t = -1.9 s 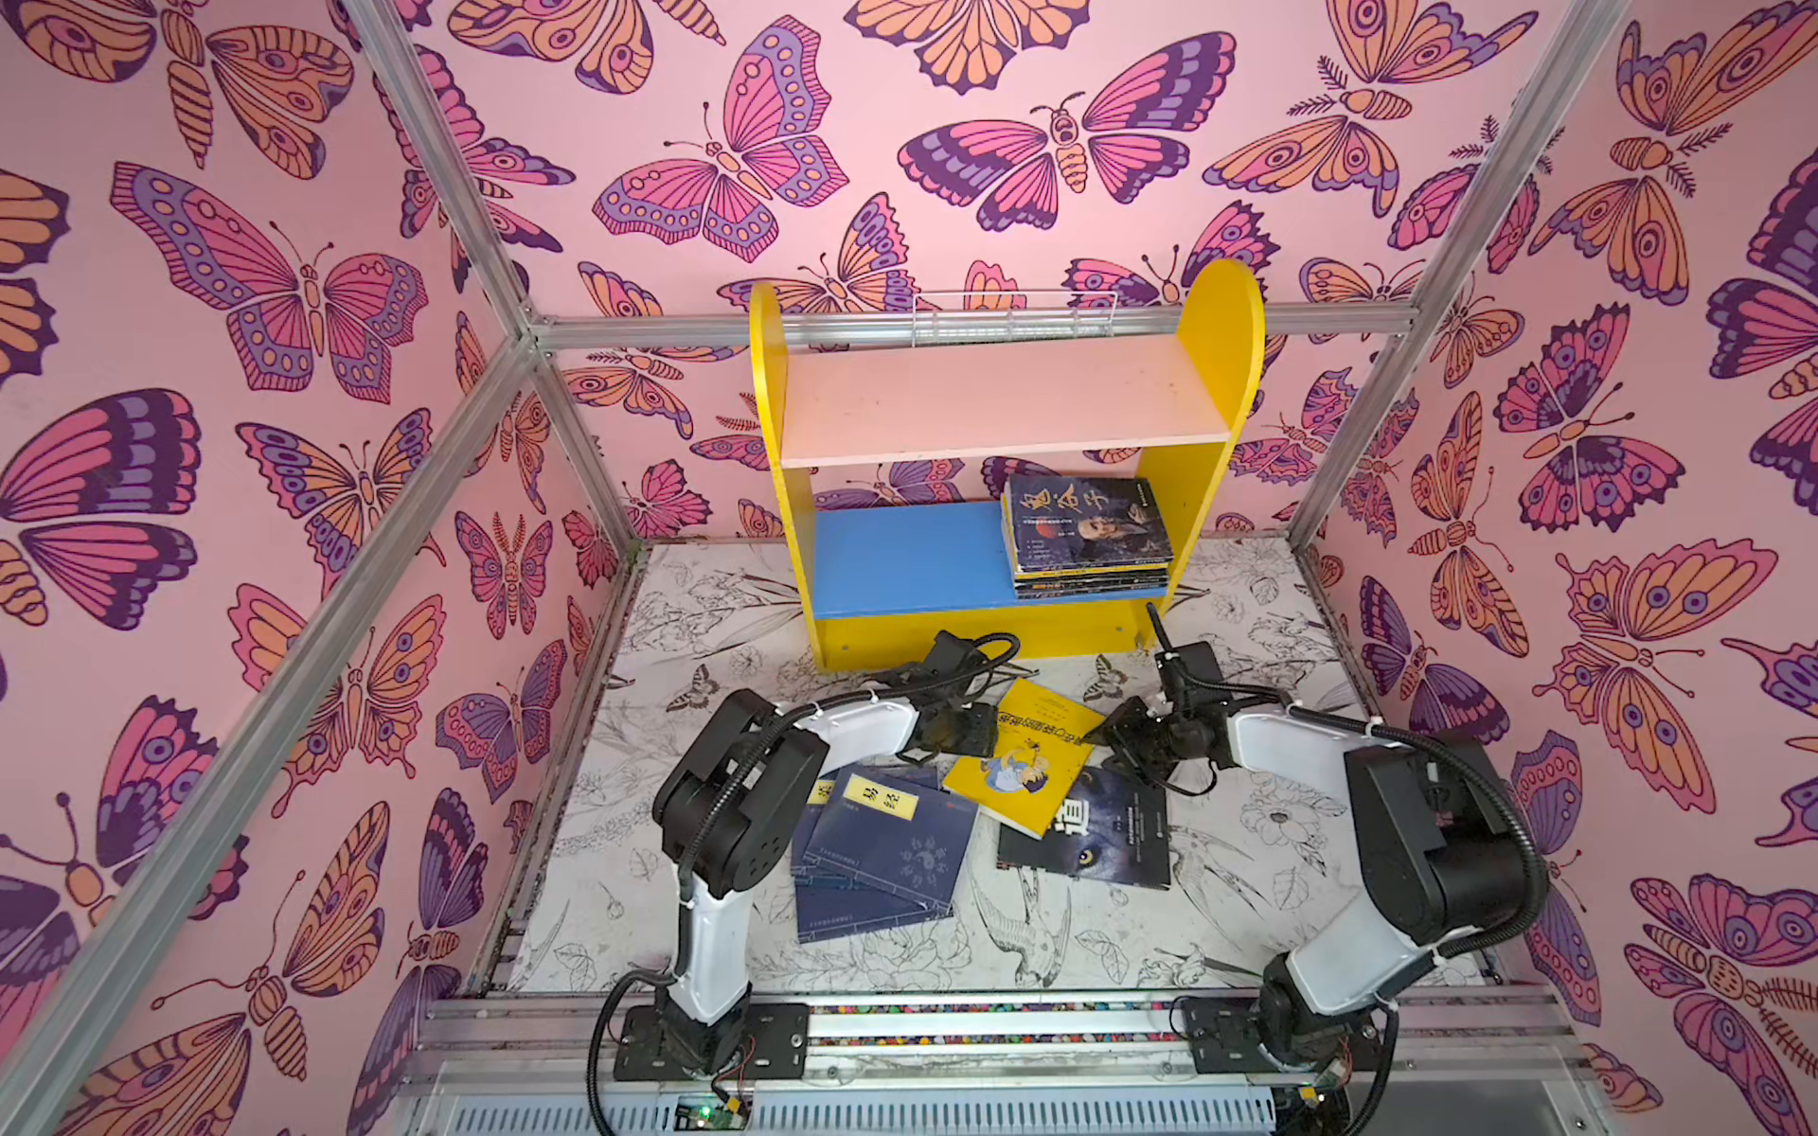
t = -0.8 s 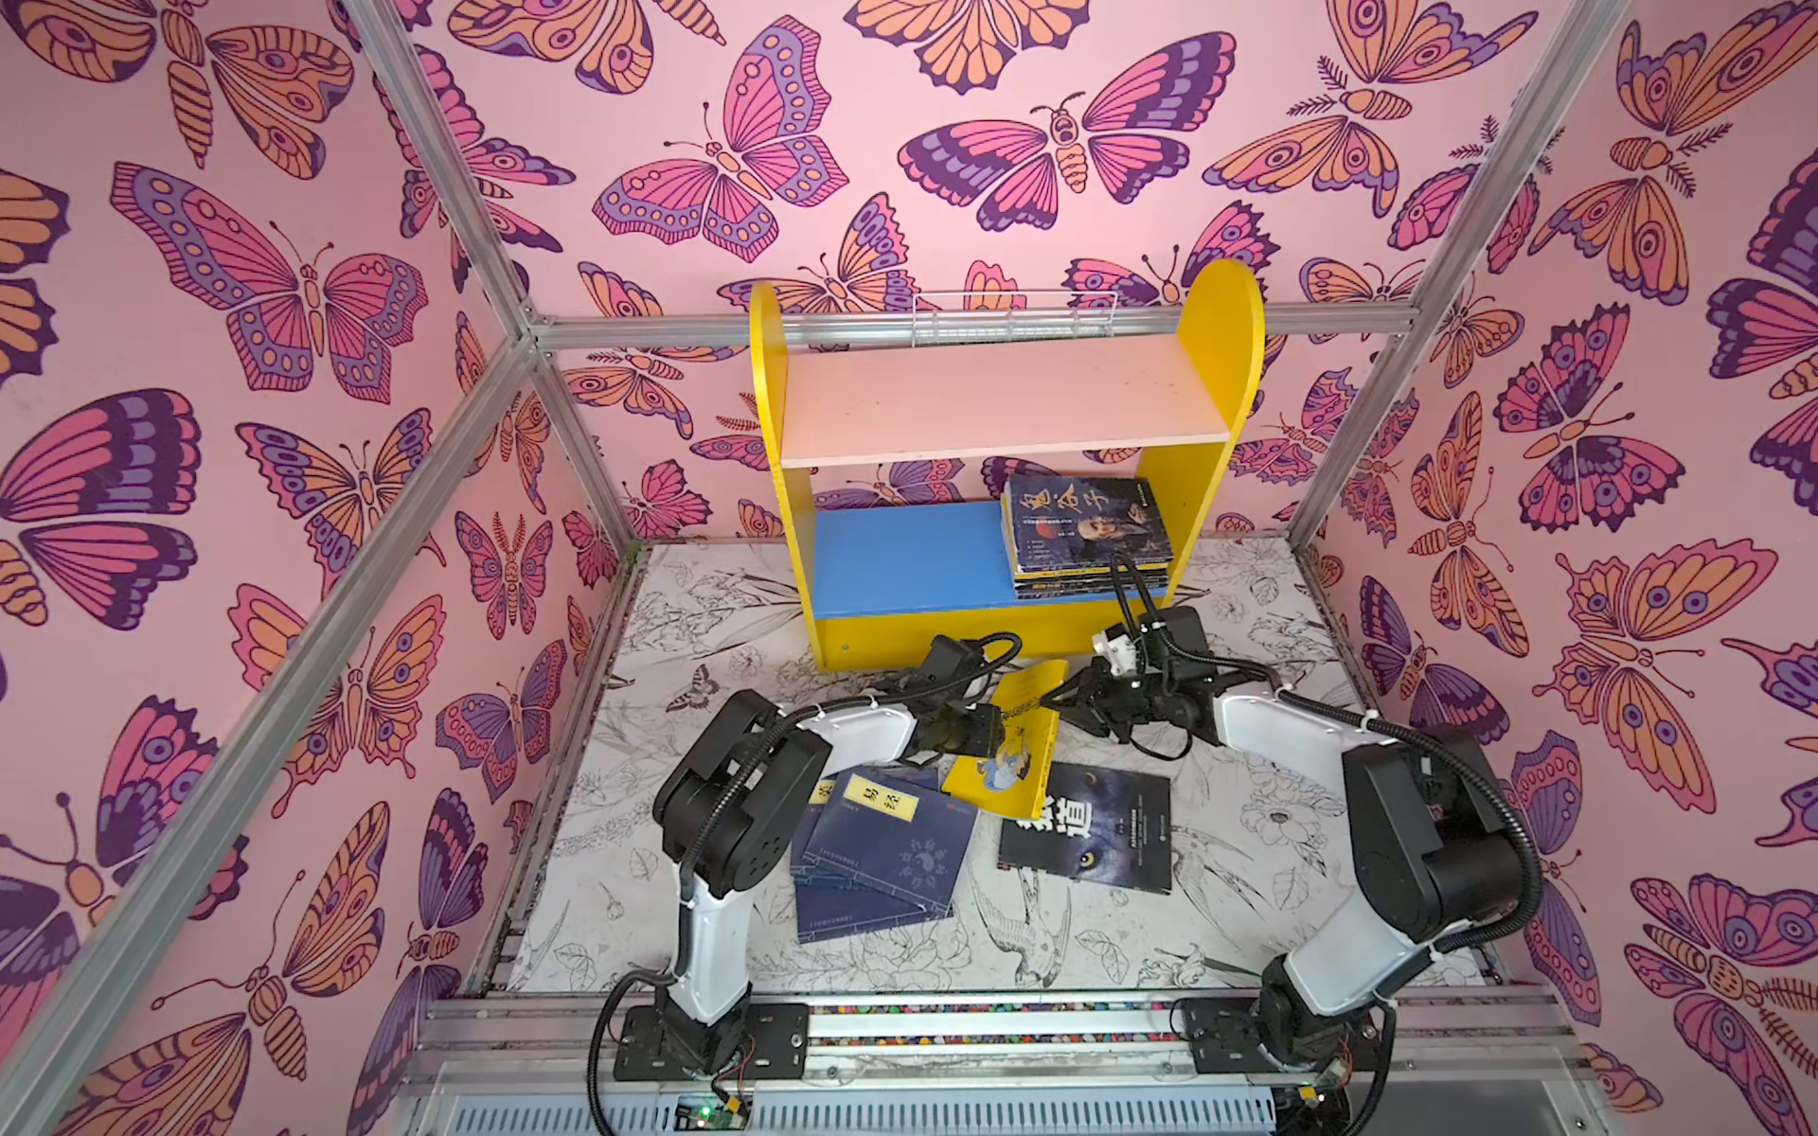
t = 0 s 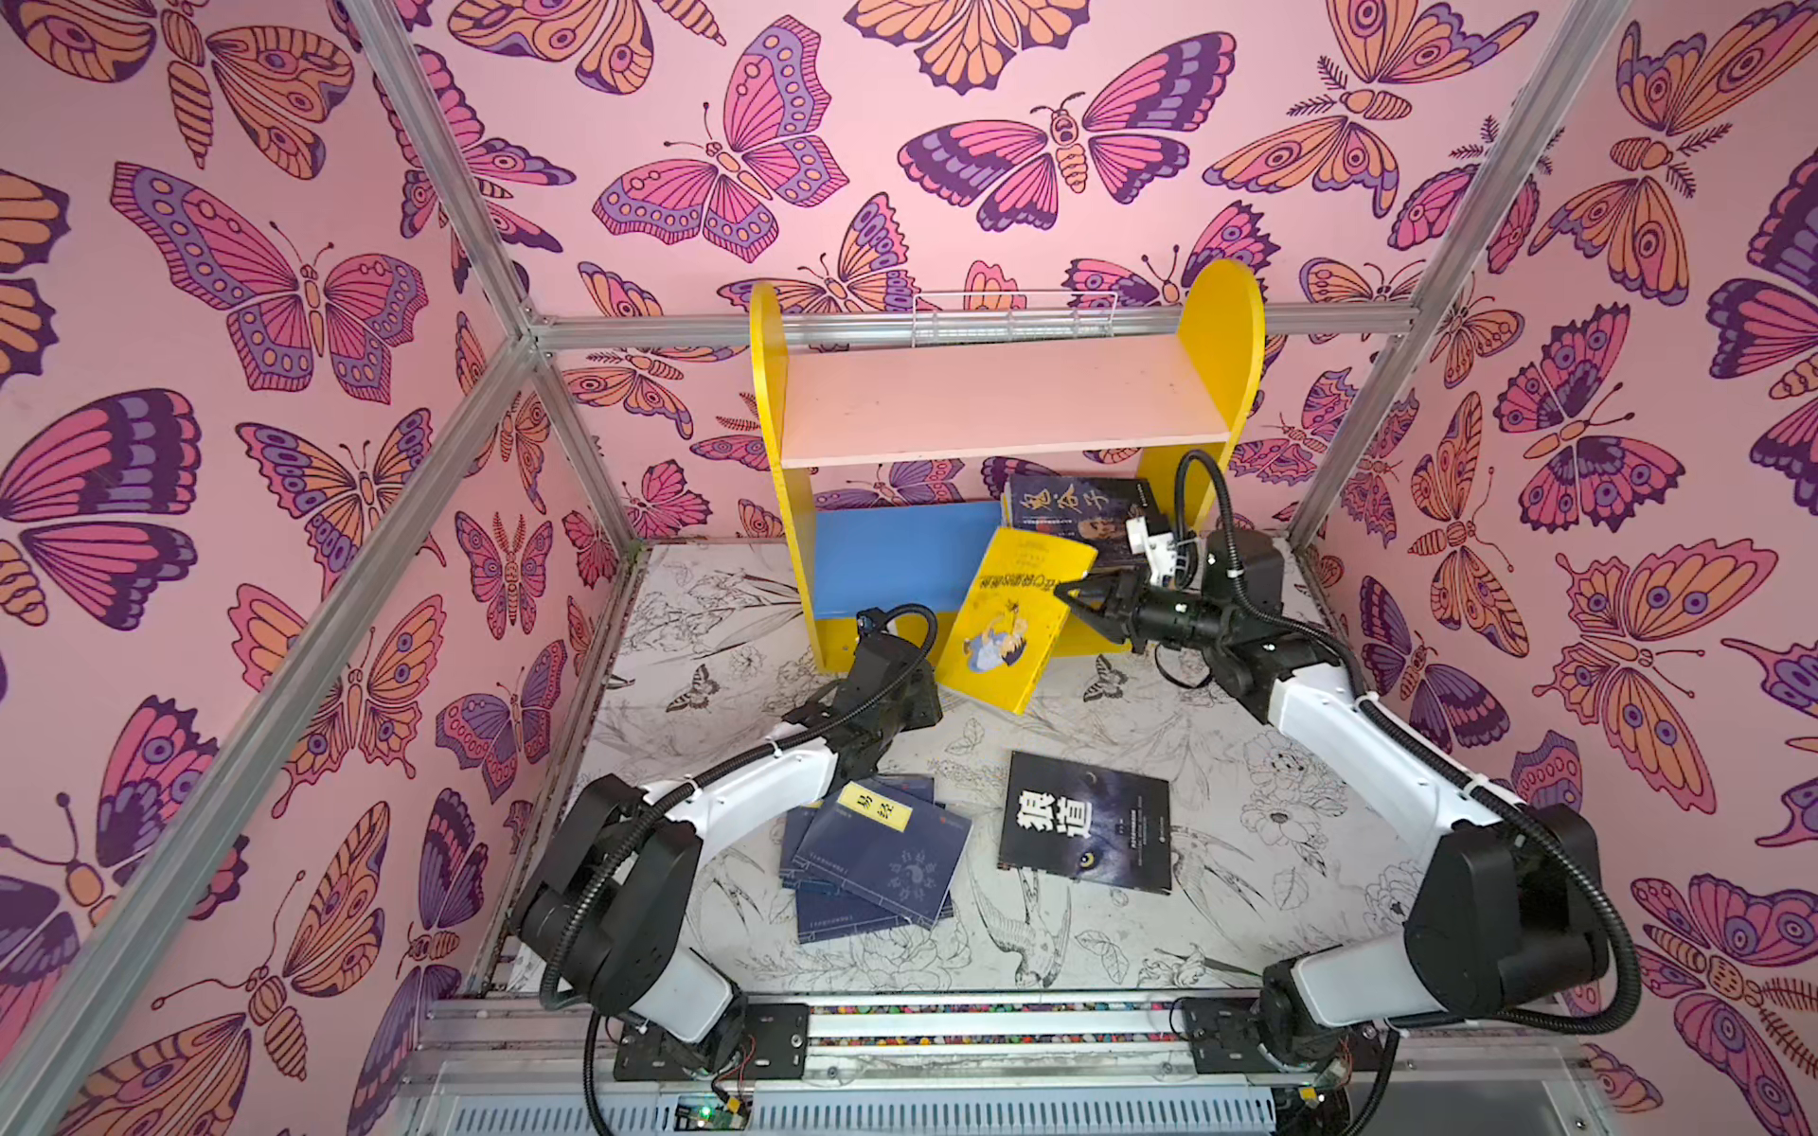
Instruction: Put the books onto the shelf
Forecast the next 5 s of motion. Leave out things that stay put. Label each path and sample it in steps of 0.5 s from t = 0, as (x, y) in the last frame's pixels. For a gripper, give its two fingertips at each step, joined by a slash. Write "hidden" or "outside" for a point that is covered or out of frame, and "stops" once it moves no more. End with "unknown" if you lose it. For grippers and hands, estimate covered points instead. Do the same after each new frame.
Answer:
yellow book: (1011, 616) (1033, 576) (1055, 536) (1072, 536) (1079, 531) stops
robot's right gripper: (1056, 591)/(1058, 594) (1087, 514)/(1088, 518) (1103, 532)/(1104, 537) (1117, 546)/(1117, 551) (1121, 520)/(1121, 524) (1130, 524)/(1130, 530) (1123, 507)/(1130, 570) (1125, 560)/(1127, 565) (1096, 572)/(1096, 572) stops

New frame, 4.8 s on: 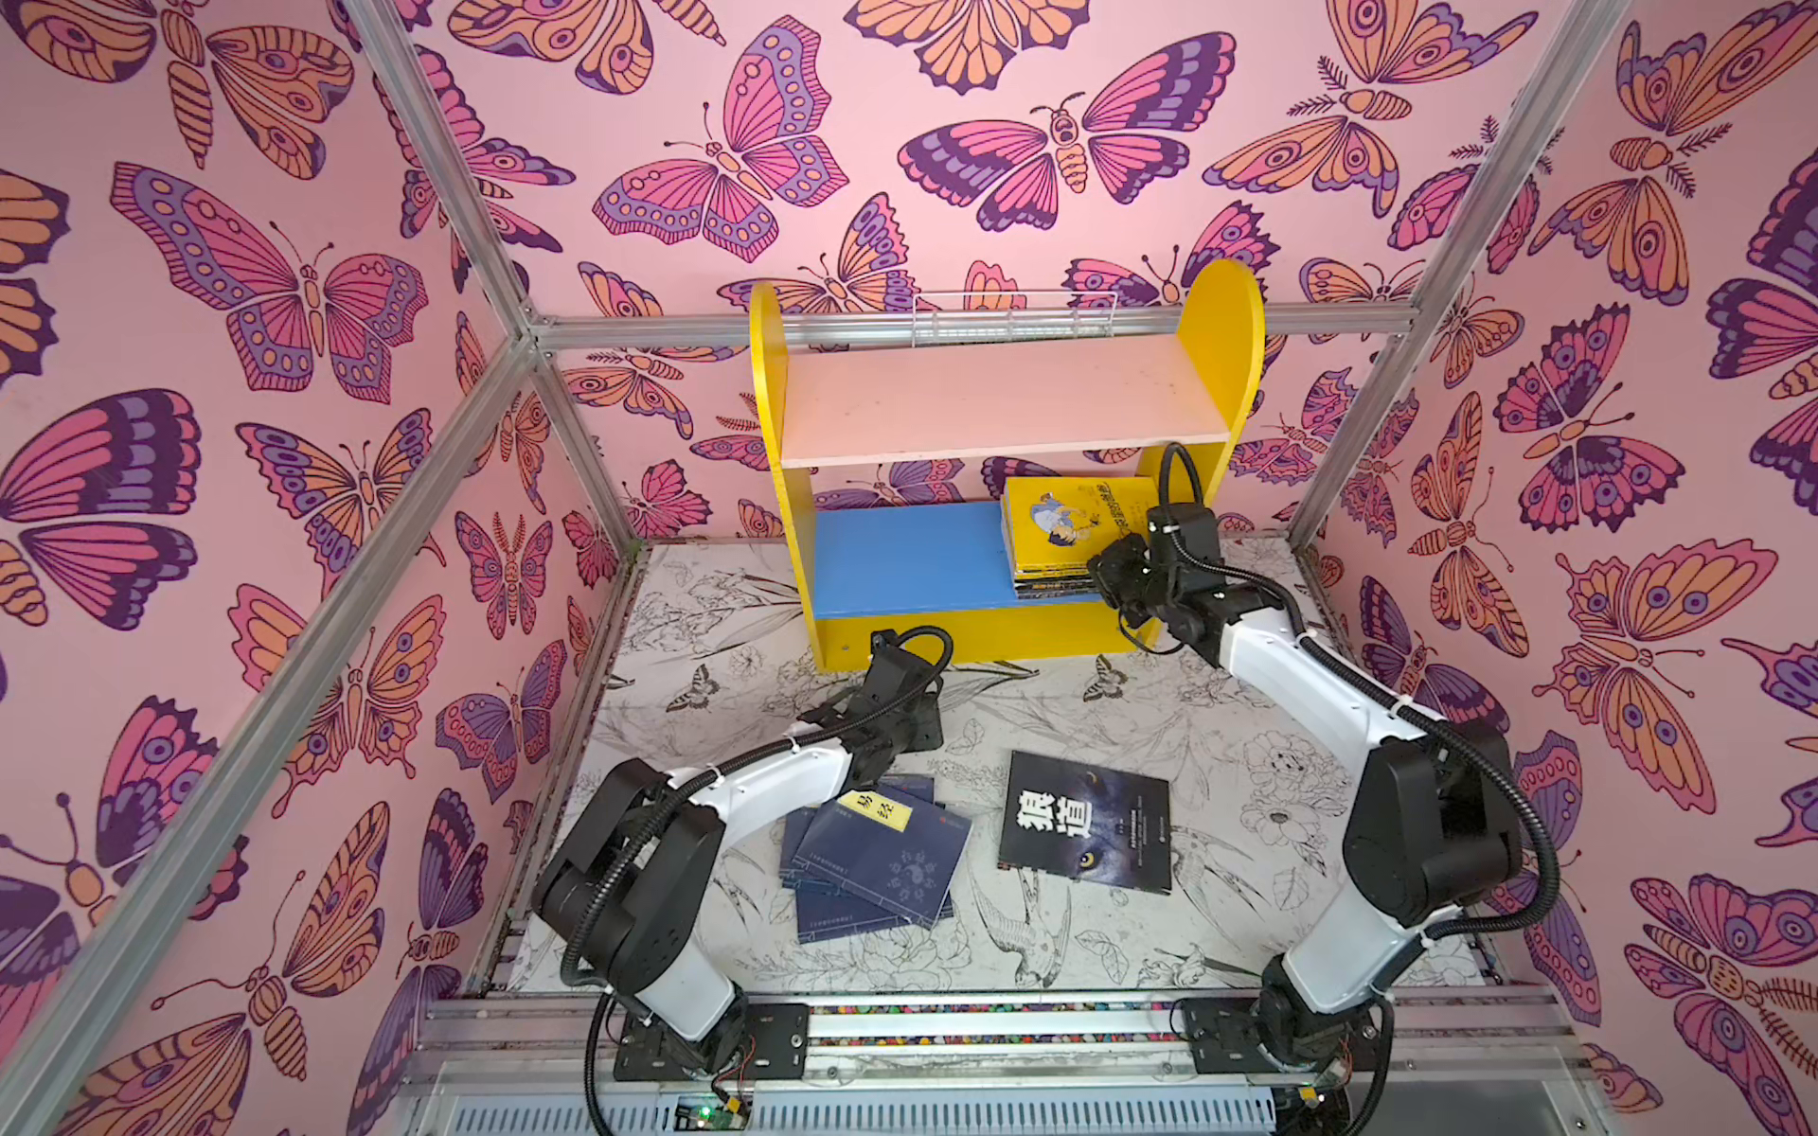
black book with white title: (1085, 821) (1085, 821) (1085, 821) (1085, 821) (1072, 792) (1077, 730) (1071, 733) (1061, 723) (1052, 713) (1056, 656) (1058, 594)
robot's left gripper: (898, 717)/(938, 712) (903, 713)/(943, 709) (929, 709)/(976, 715) (986, 761)/(1027, 784) (1003, 788)/(1037, 807) (991, 776)/(1034, 799) (986, 690)/(1032, 706) (1015, 706)/(1038, 716) (1014, 706)/(1035, 715) (976, 709)/(1003, 713) (896, 705)/(927, 698)
robot's right gripper: (1093, 567)/(1093, 567) (1109, 566)/(1109, 566) (1131, 589)/(1134, 591) (1146, 797)/(1197, 831) (1119, 823)/(1155, 850) (1098, 650)/(1138, 673) (1106, 767)/(1146, 793) (1079, 735)/(1101, 764) (1077, 734)/(1082, 743) (1097, 714)/(1101, 717) (1075, 606)/(1077, 608)

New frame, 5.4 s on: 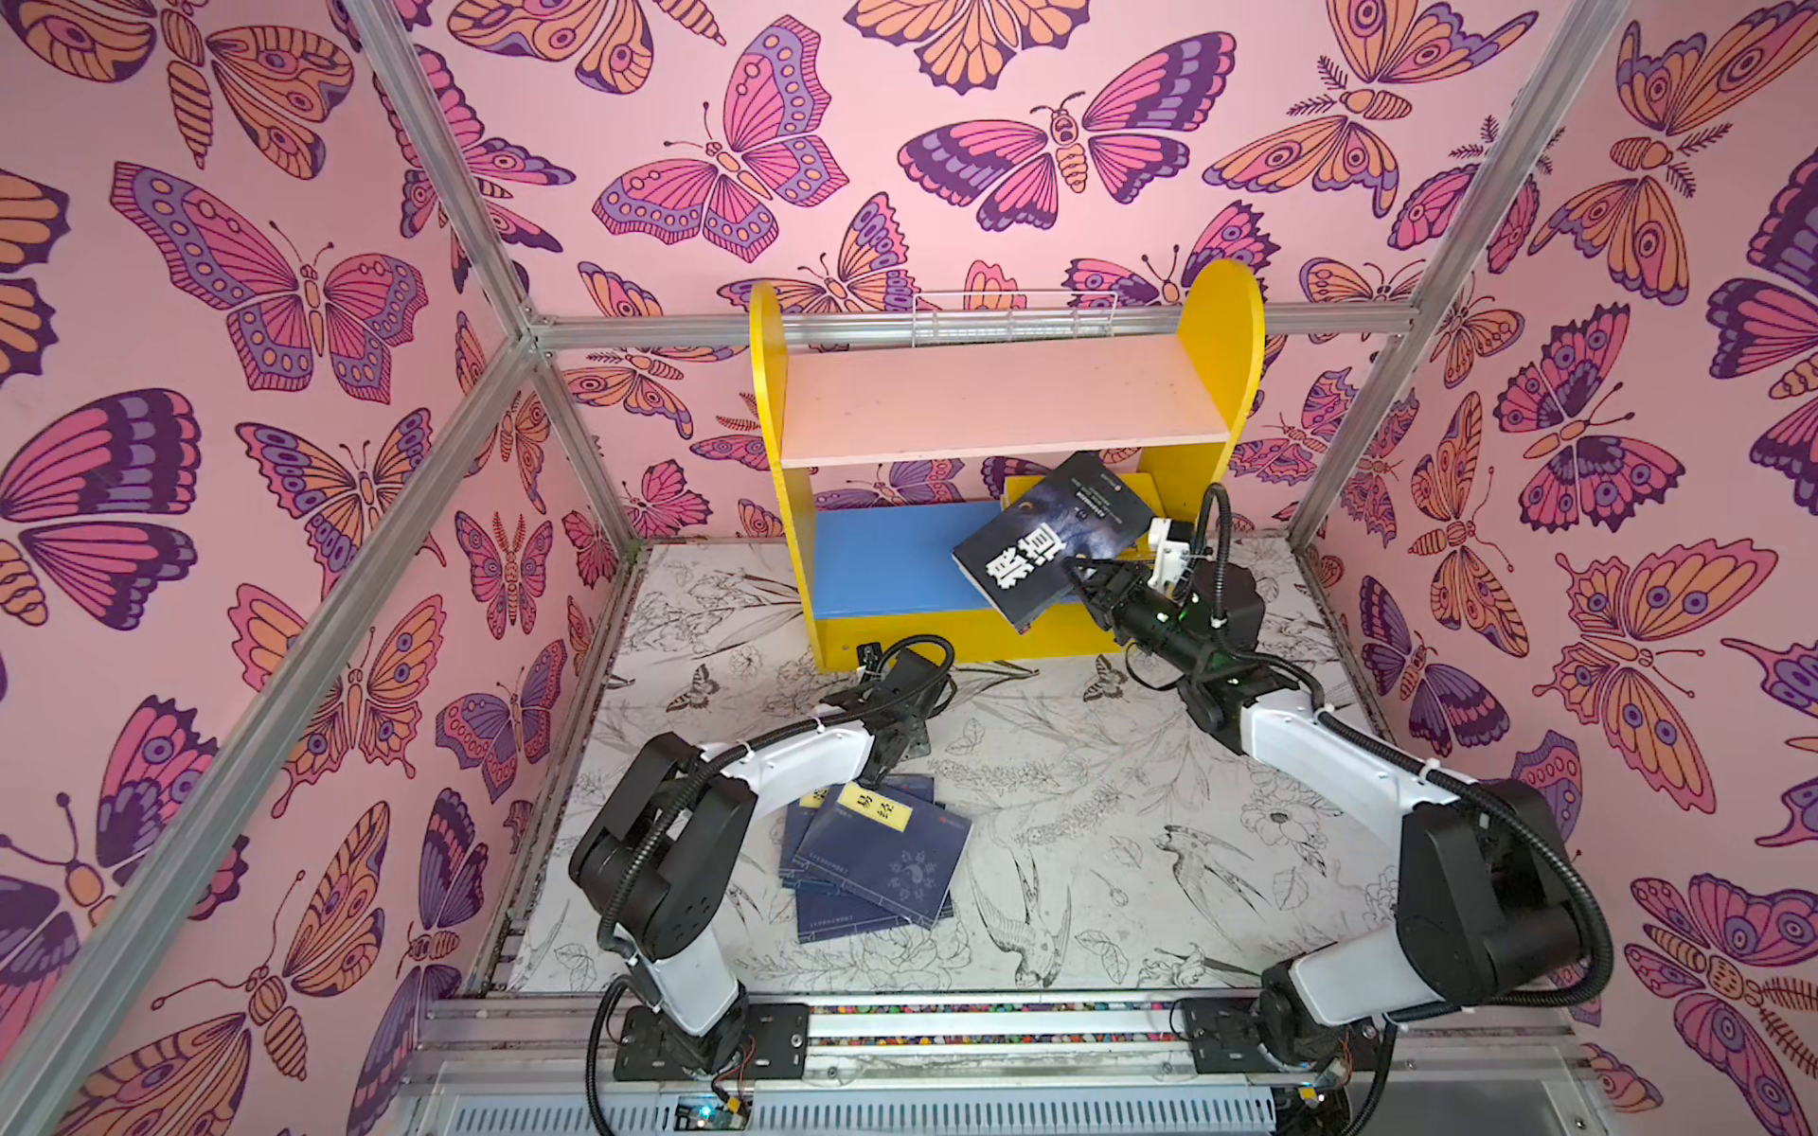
black book with white title: (1051, 540) (1076, 516) (1096, 500) stops
robot's right gripper: (1065, 562)/(1066, 566) (1093, 537)/(1093, 542) (1098, 518)/(1098, 524) (1093, 507)/(1097, 549) (1087, 531)/(1100, 573) (1082, 564)/(1086, 571) stops

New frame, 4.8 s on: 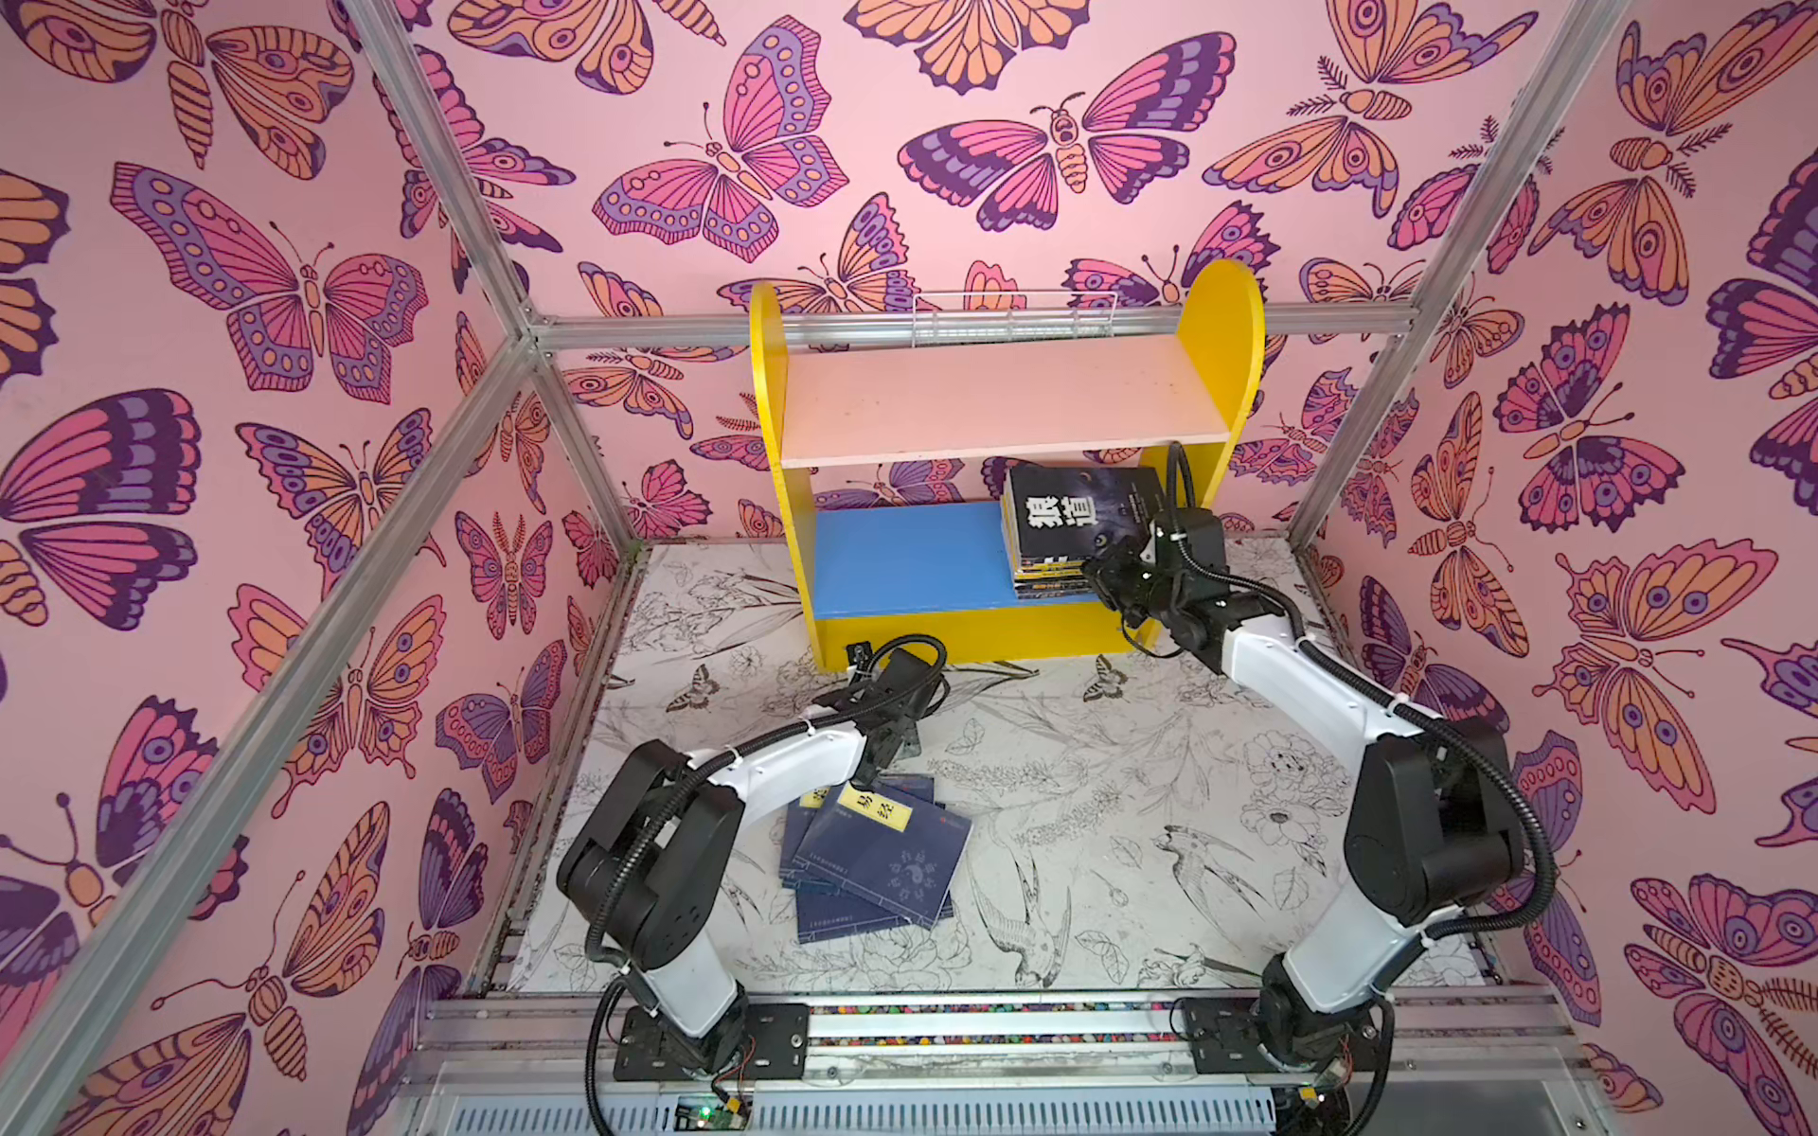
navy book with two-character yellow label: (883, 846) (883, 846) (883, 846) (878, 843) (866, 824) (889, 816) (912, 809) (911, 806) (920, 747) (926, 684) (926, 650)
robot's left gripper: (861, 736)/(892, 730) (824, 737)/(858, 728) (795, 825)/(830, 817) (818, 814)/(839, 809) (826, 805)/(845, 802) (848, 789)/(867, 786) (850, 786)/(867, 783) (849, 783)/(868, 780) (819, 737)/(862, 720) (862, 727)/(910, 701) (927, 693)/(949, 682)
robot's right gripper: (1084, 566)/(1084, 566) (1030, 623)/(1046, 629) (970, 852)/(1001, 830) (952, 856)/(972, 844) (927, 789)/(942, 785) (940, 762)/(960, 761) (950, 792)/(974, 789) (957, 791)/(957, 791) (971, 725)/(972, 726) (982, 675)/(983, 675) (977, 646)/(978, 647)

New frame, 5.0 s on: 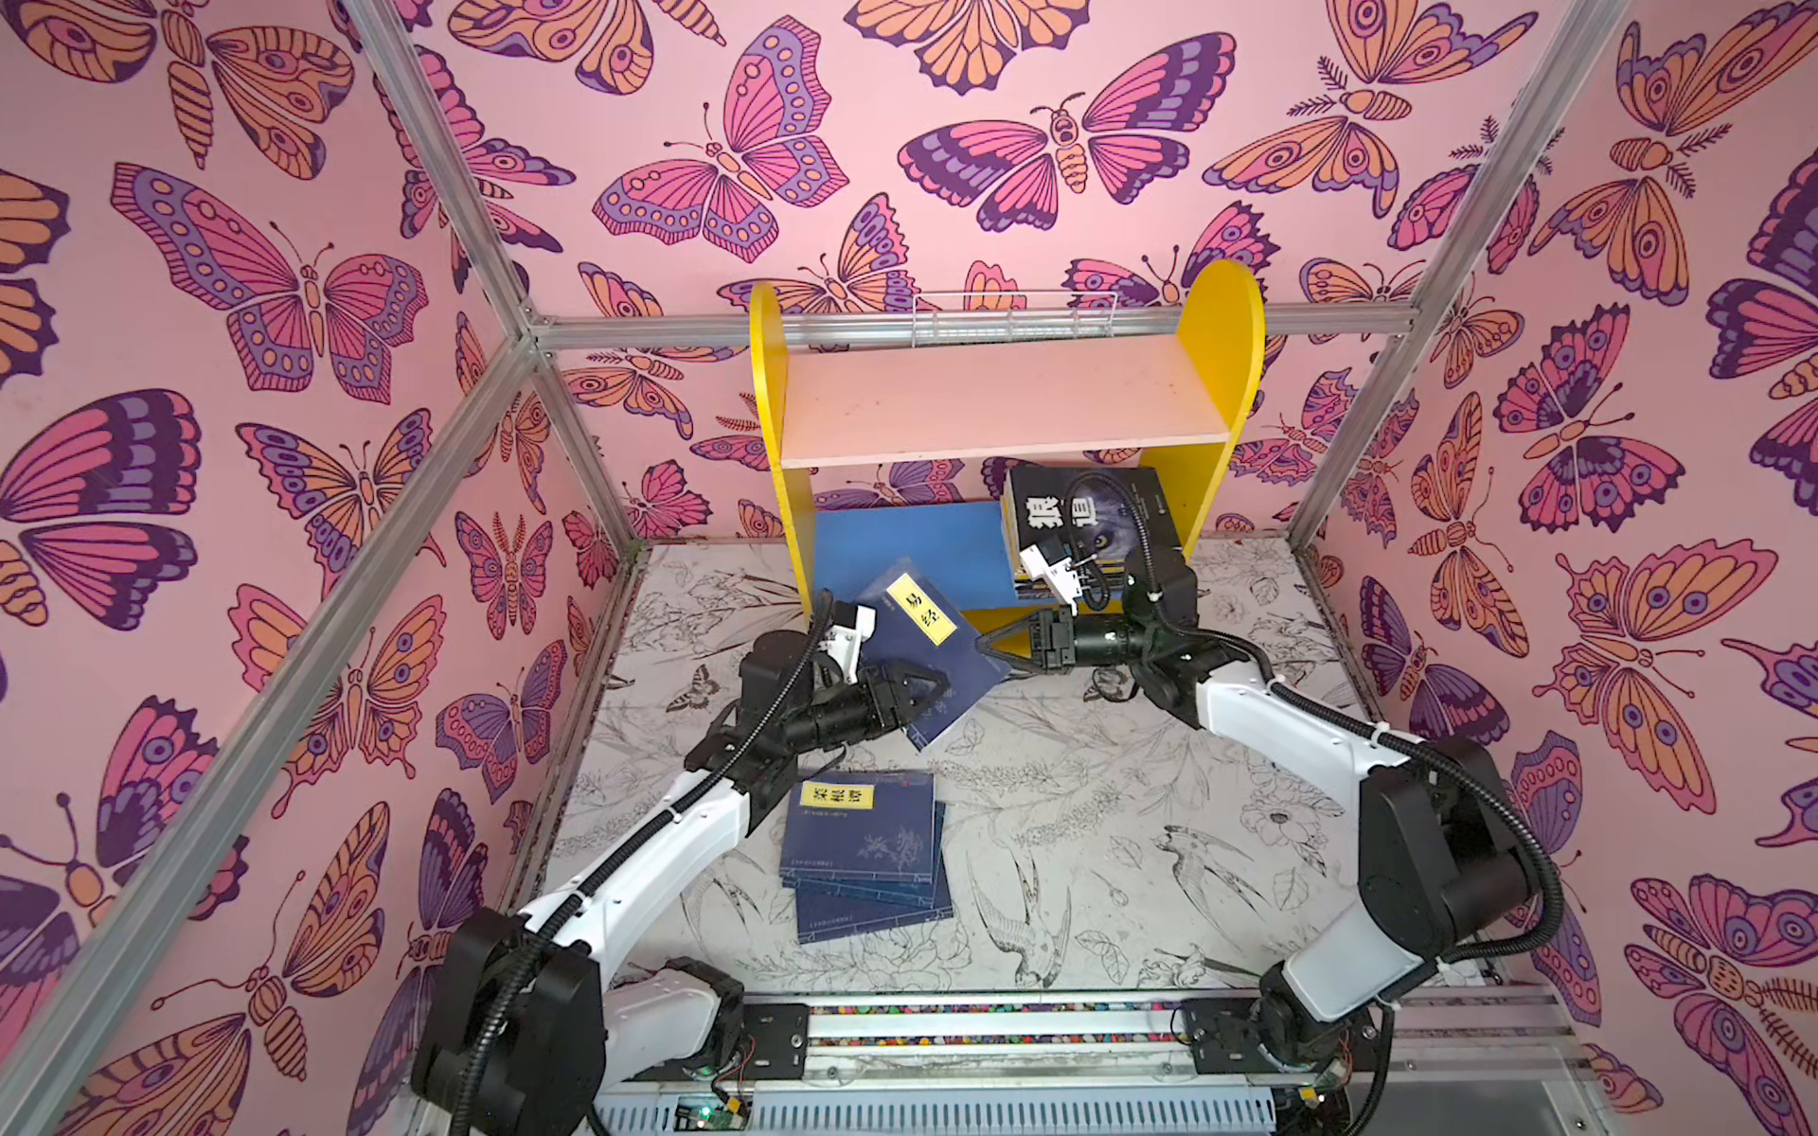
navy book with two-character yellow label: (926, 650) (903, 599) (910, 608) (916, 617) (918, 645) (913, 661) (907, 659) (895, 631) (881, 595) (881, 585) (885, 569)
robot's left gripper: (927, 693)/(949, 682) (920, 623)/(922, 620) (921, 615)/(923, 612) (891, 636)/(912, 619) (823, 660)/(851, 635) (852, 689)/(866, 678) (854, 679)/(857, 677) (817, 648)/(820, 645) (833, 622)/(835, 618) (838, 619)/(840, 616) (749, 724)/(768, 693)
robot's right gripper: (977, 646)/(978, 647) (993, 634)/(997, 643) (953, 613)/(952, 620) (963, 620)/(964, 621) (983, 650)/(983, 650) (978, 656)/(978, 657) (978, 656)/(980, 656) (1003, 621)/(1020, 629) (953, 625)/(960, 637) (944, 610)/(944, 610) (949, 590)/(950, 591)

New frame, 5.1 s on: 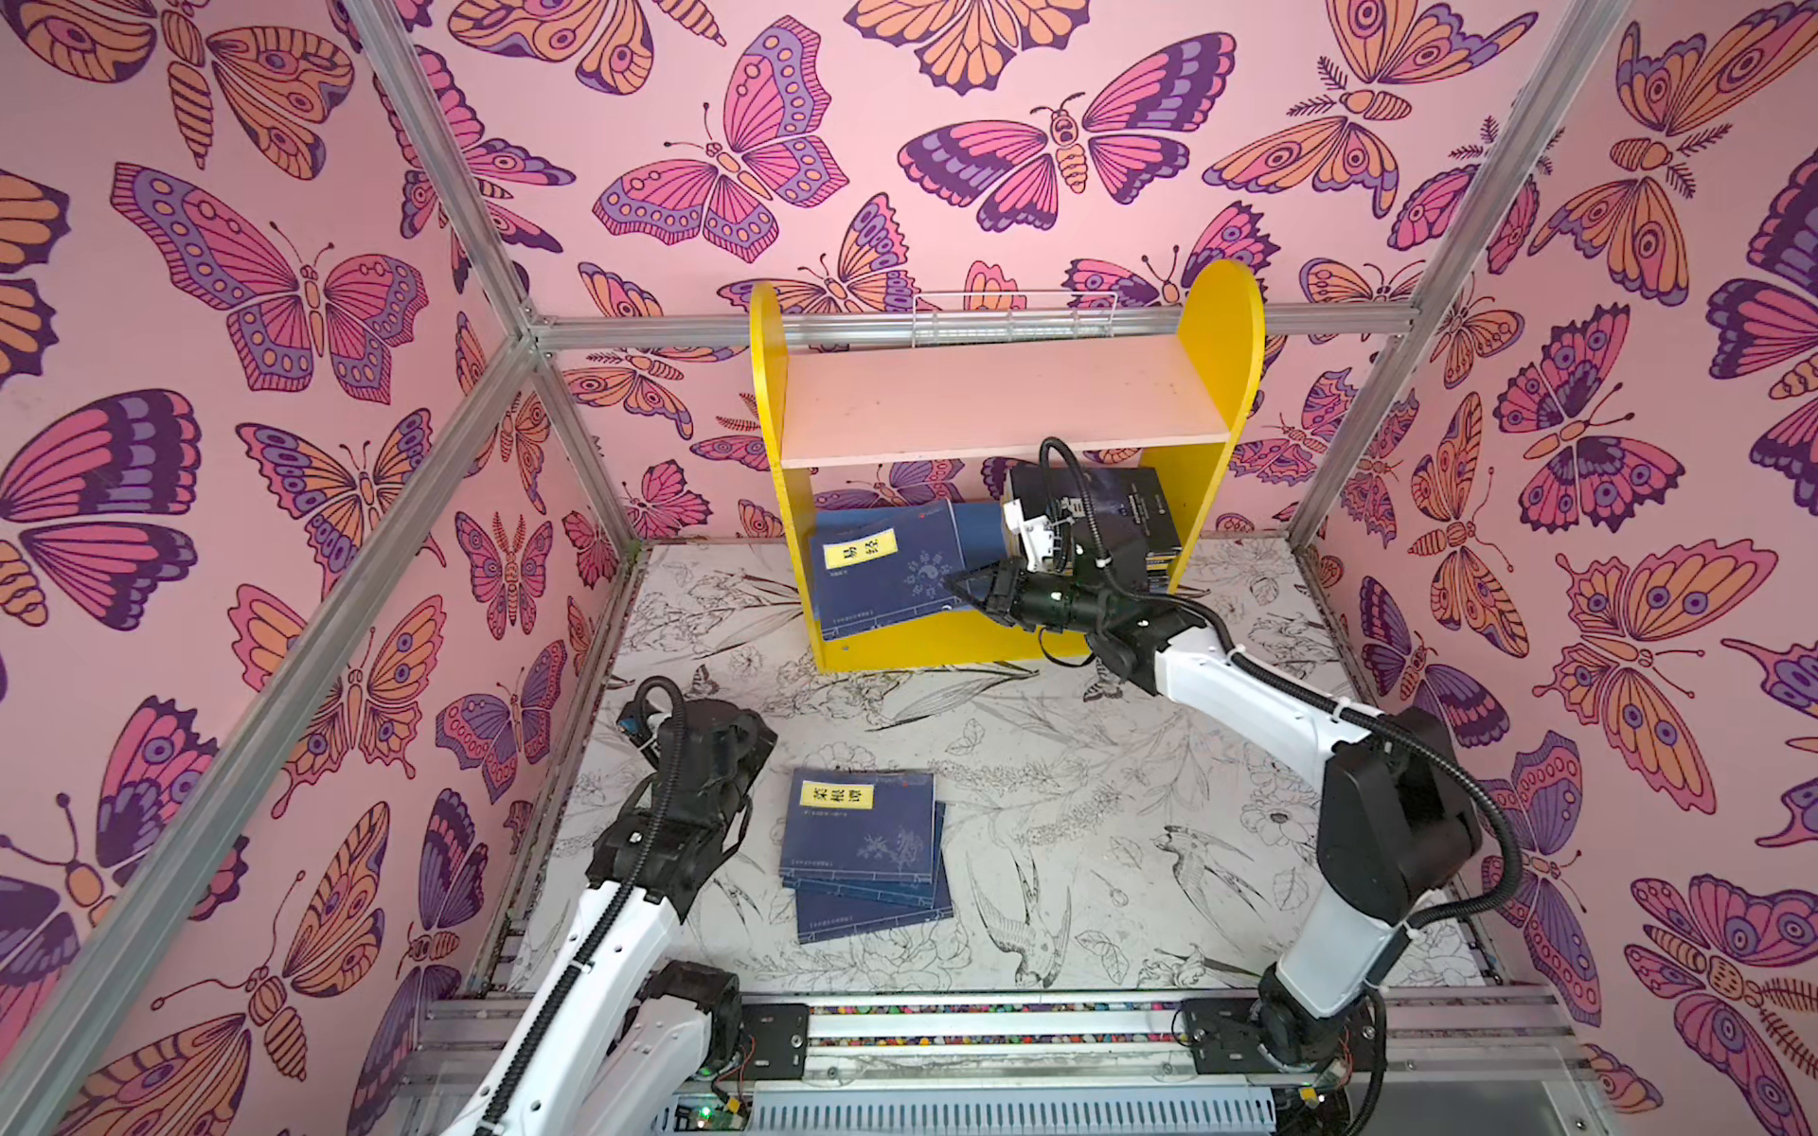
navy book with three-character yellow label: (858, 824) (858, 824) (858, 824) (858, 824) (858, 824) (858, 824) (858, 824) (858, 824) (870, 796) (909, 733) (906, 713)
robot's left gripper: (734, 745)/(754, 712) (718, 777)/(739, 742) (722, 784)/(743, 751) (729, 795)/(751, 761) (731, 811)/(757, 775) (739, 818)/(765, 784) (762, 830)/(789, 798) (773, 826)/(796, 802) (793, 810)/(809, 795) (787, 745)/(819, 714) (859, 699)/(866, 695)
robot's right gripper: (946, 583)/(948, 584) (942, 573)/(944, 575) (920, 557)/(923, 558) (917, 558)/(949, 576) (931, 587)/(972, 597) (902, 731)/(940, 710) (905, 807)/(938, 780) (910, 817)/(934, 800) (892, 794)/(901, 788) (944, 714)/(946, 714) (945, 690)/(946, 690)

